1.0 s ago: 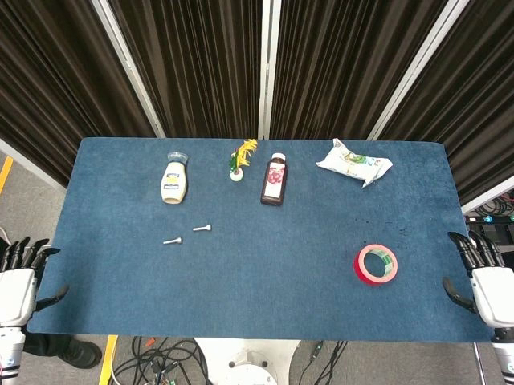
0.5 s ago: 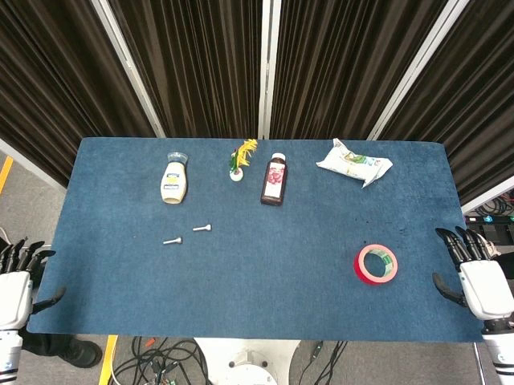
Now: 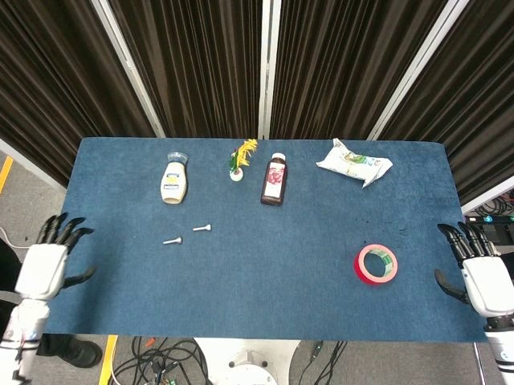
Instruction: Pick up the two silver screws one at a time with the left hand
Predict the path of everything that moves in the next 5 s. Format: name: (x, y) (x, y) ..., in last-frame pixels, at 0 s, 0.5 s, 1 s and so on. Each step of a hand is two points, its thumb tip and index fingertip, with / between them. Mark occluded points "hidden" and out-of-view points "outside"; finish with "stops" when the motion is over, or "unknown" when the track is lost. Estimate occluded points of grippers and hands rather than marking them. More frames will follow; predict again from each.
silver screw: (173, 241) (173, 241) (173, 241) (173, 241) (173, 241) (166, 235) (153, 227) hidden hidden hidden hidden
left robot hand: (96, 267)/(93, 231) (165, 241)/(170, 218) (169, 249)/(171, 236) (168, 246)/(170, 237) (167, 245)/(169, 238) (157, 237)/(159, 230) (148, 229)/(152, 219) (147, 226)/(151, 216) (147, 226)/(152, 217) (152, 227)/(158, 216) (174, 232)/(182, 214)
right robot hand: (436, 269)/(438, 225) (442, 269)/(444, 224) (439, 268)/(440, 223) (442, 270)/(443, 225) (443, 270)/(444, 225) (445, 271)/(447, 225) (448, 274)/(451, 229) (449, 274)/(452, 229) stops

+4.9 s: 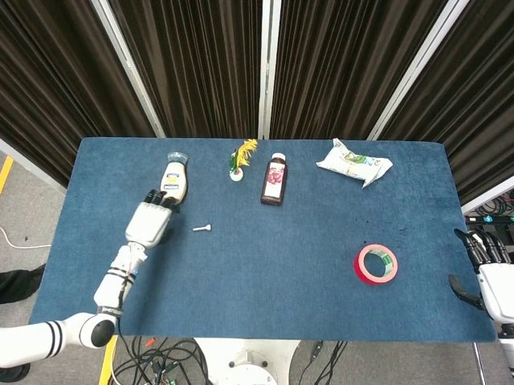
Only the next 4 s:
silver screw: (202, 228) (202, 228) (202, 228) (202, 228) (206, 231) (210, 235) (213, 234) (215, 232) (217, 232)
left robot hand: (170, 232)/(178, 213) (190, 233)/(194, 217) (193, 233)/(196, 223) (194, 232)/(196, 224) (196, 234)/(199, 227) (199, 237)/(204, 228) (205, 236)/(211, 225) (211, 234)/(217, 222) (212, 233)/(219, 221)
right robot hand: (451, 275)/(455, 229) (455, 277)/(459, 232) (456, 278)/(461, 232) (457, 279)/(462, 233) (456, 279)/(461, 234) (457, 280)/(462, 235) (459, 280)/(465, 235) stops

